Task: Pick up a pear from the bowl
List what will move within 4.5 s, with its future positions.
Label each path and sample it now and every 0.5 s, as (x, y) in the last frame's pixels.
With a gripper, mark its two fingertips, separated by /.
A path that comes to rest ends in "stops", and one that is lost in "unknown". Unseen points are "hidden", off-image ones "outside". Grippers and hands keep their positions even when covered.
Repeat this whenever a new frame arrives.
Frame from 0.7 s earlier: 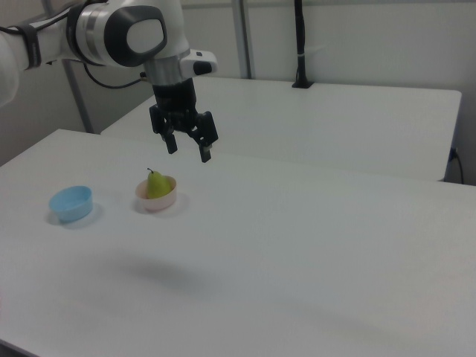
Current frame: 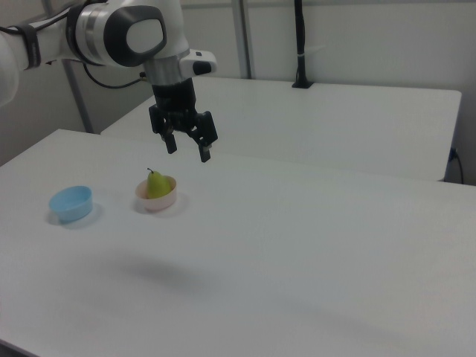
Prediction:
green pear: (158, 186) (158, 186) (158, 186) (158, 186) (158, 186) (157, 187) (155, 171) (169, 178) (189, 195) (208, 213)
gripper: (206, 160)/(175, 152) (182, 157)/(152, 151) (163, 172)/(137, 167) (167, 183)/(142, 179) (169, 188)/(144, 184) (166, 189)/(147, 187) (165, 179)/(147, 176) (168, 159)/(149, 156) (208, 184)/(187, 181) (218, 216)/(198, 214)

